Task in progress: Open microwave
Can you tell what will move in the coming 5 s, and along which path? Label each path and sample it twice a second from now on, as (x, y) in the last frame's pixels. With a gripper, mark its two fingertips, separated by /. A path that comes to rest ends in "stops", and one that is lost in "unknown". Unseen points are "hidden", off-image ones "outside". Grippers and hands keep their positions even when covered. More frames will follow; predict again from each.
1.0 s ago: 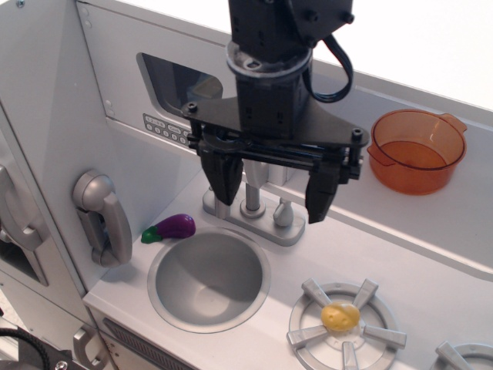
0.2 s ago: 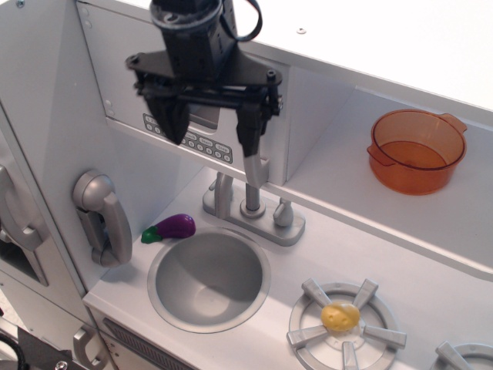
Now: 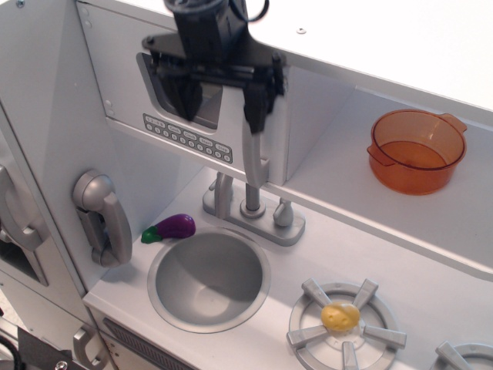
white microwave door with grey handle: (187, 95) (187, 95) (187, 95) (179, 105) (169, 115) (169, 115) (169, 115) (157, 121) (116, 137) (90, 145) (63, 153)
black two-finger gripper: (189, 121)/(255, 134) (210, 111)/(262, 122) (237, 113)/(268, 121) (211, 133)/(233, 142) (137, 196)/(187, 223) (262, 190)/(336, 211) (312, 148)/(388, 163) (229, 132)/(292, 151) (153, 155)/(210, 185) (121, 141)/(176, 168) (89, 127)/(143, 151)

